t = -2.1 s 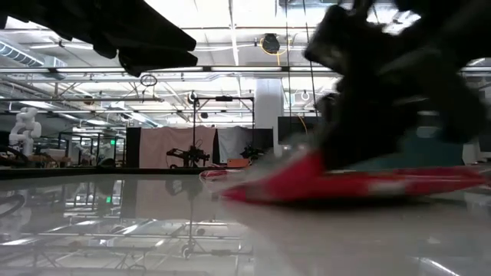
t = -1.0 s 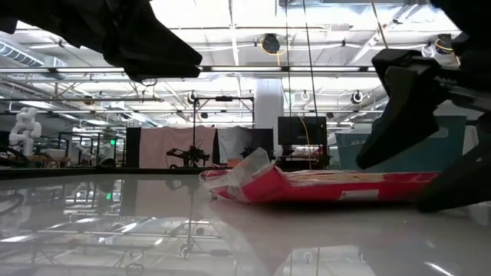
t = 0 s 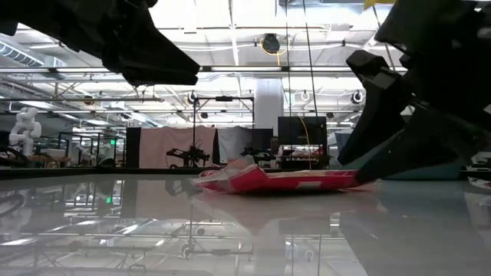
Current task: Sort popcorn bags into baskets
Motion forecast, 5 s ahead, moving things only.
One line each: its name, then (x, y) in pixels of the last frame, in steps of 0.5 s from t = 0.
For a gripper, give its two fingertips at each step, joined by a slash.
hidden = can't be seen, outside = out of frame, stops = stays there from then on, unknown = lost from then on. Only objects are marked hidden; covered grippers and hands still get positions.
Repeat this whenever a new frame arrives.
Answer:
red popcorn bag: (284, 180) (274, 180) (262, 171) (267, 123) (261, 61) (250, 42) (241, 55) (239, 53) (253, 54) (266, 62) (273, 53)
robot's left gripper: (198, 81)/(199, 72) (249, 150)/(259, 153) (250, 185)/(260, 190) (236, 122)/(241, 119) (241, 78)/(246, 47) (241, 53)/(239, 23) (242, 50)/(241, 47) (215, 67)/(214, 65) (238, 51)/(238, 49) (252, 60)/(253, 58) (259, 51)/(259, 50)
robot's right gripper: (349, 182)/(337, 168) (333, 193)/(319, 170) (314, 177)/(313, 175) (312, 117)/(312, 116) (322, 50)/(322, 49) (304, 36)/(304, 34) (300, 46)/(296, 39) (311, 90)/(310, 81) (313, 66)/(314, 90) (301, 56)/(304, 81) (292, 54)/(293, 69)

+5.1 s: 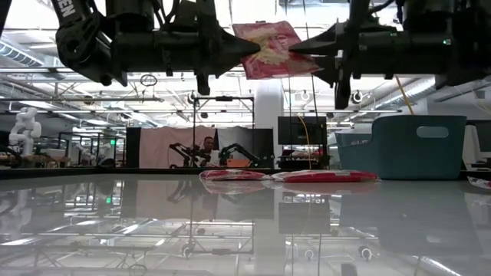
red popcorn bag: (275, 51) (312, 60) (349, 69) (375, 87) (386, 103) (394, 126) (402, 150) stops
robot's left gripper: (259, 51)/(259, 49) (253, 82)/(261, 67) (245, 110)/(251, 98) (245, 108)/(249, 98) (245, 105)/(248, 97) (246, 105)/(249, 96) (248, 99)/(251, 89) (237, 124)/(243, 119) (226, 138)/(235, 138) (236, 124)/(245, 129) (227, 152)/(235, 169)
robot's right gripper: (289, 52)/(289, 61) (297, 60)/(297, 61) (356, 64)/(357, 64) (387, 82)/(388, 83) (394, 97)/(394, 98) (409, 108)/(412, 109) (408, 104)/(418, 104) (354, 60)/(360, 68) (337, 51)/(340, 62) (325, 48)/(326, 58) (322, 63)/(323, 72)

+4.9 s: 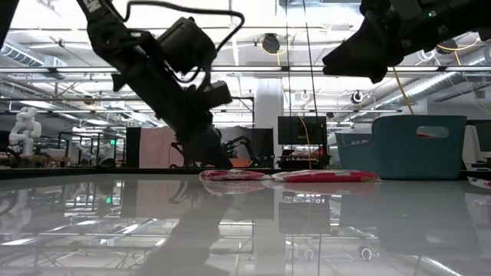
red popcorn bag: (234, 176) (233, 168) (233, 161) (232, 146) (231, 141) (234, 134) (246, 114) (257, 95) (262, 49) (266, 7) (272, 0)
robot's left gripper: (225, 153)/(231, 167) (240, 172)/(247, 183) (240, 182)/(240, 182) (245, 120)/(245, 120) (244, 111)/(244, 111) (248, 98)/(248, 98) (250, 83)/(251, 82) (213, 53)/(217, 50) (193, 80)/(198, 75) (193, 65)/(194, 53) outside
robot's right gripper: (323, 63)/(323, 71) (322, 63)/(322, 72) (323, 71)/(323, 80) (314, 101)/(315, 104) (266, 111)/(272, 107) (258, 133)/(263, 122) (251, 130)/(251, 129) (265, 108)/(266, 107) (278, 43)/(279, 44) outside outside

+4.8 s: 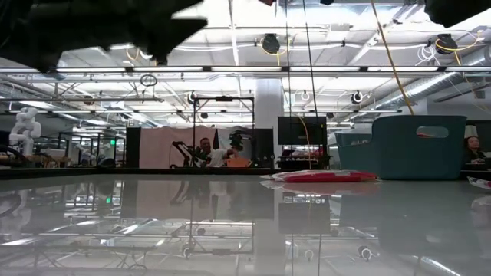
red popcorn bag: (272, 0) hidden (257, 0) (240, 62) (221, 107) (221, 121) (226, 129) (286, 96) (341, 68) (373, 69) (399, 97)
robot's left gripper: (207, 22)/(203, 0) outside outside (218, 86)/(218, 86) (175, 131)/(175, 131) (167, 139)/(166, 139) (182, 132)/(181, 130) (190, 121)/(195, 116) (204, 94)/(208, 83) stops
robot's right gripper: outside outside outside (299, 49)/(305, 62) (250, 28)/(259, 36) (238, 97)/(242, 97) (254, 105)/(254, 105) (323, 72)/(323, 72) (365, 45)/(365, 45) (396, 48)/(396, 48) (419, 77)/(419, 77)

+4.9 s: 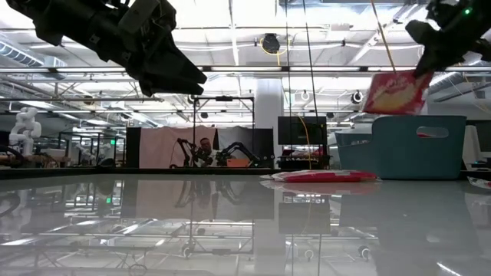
red popcorn bag: (397, 93) (405, 114) (410, 144) stops
red popcorn bag: (324, 176) (324, 176) (324, 176) (324, 176) (324, 176) (324, 176) (323, 176) (314, 177) (303, 179) stops
robot's left gripper: (203, 91)/(206, 81) (203, 91)/(206, 81) (203, 91)/(205, 80) (203, 91)/(204, 80) (216, 111)/(220, 104) (231, 123)/(236, 119) (231, 122)/(238, 117) (231, 122)/(238, 117) (227, 127)/(226, 134) (233, 142)/(226, 158) (245, 171)/(236, 187)
robot's right gripper: (415, 72)/(416, 72) (421, 95)/(421, 95) (420, 97)/(428, 97) (369, 87)/(378, 91) (305, 76)/(310, 83) (284, 127)/(288, 127) (299, 166)/(299, 166) (290, 182)/(290, 182) (269, 156)/(269, 156) (281, 156)/(281, 156) (290, 168)/(290, 168)

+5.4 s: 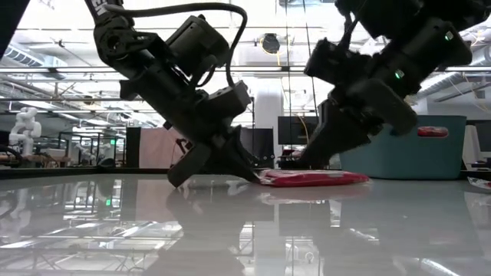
red popcorn bag: (311, 178) (308, 170) (316, 133) (315, 128) (312, 128) (311, 128) (309, 130) (307, 132) stops
robot's left gripper: (249, 188)/(247, 190) (259, 169)/(259, 169) (269, 106)/(269, 106) (267, 100)/(267, 100) (266, 105)/(266, 105) (266, 104)/(266, 104) (264, 109)/(264, 109) (260, 114)/(260, 114) (261, 114)/(261, 114) stops
robot's right gripper: (296, 169)/(296, 169) (317, 113)/(317, 113) (339, 103)/(339, 103) (339, 102)/(339, 102) (339, 102)/(339, 102) (340, 103)/(339, 103) (348, 132)/(348, 132) (343, 132)/(343, 133) (329, 122)/(329, 122) (327, 131)/(328, 131) (325, 121)/(326, 124)

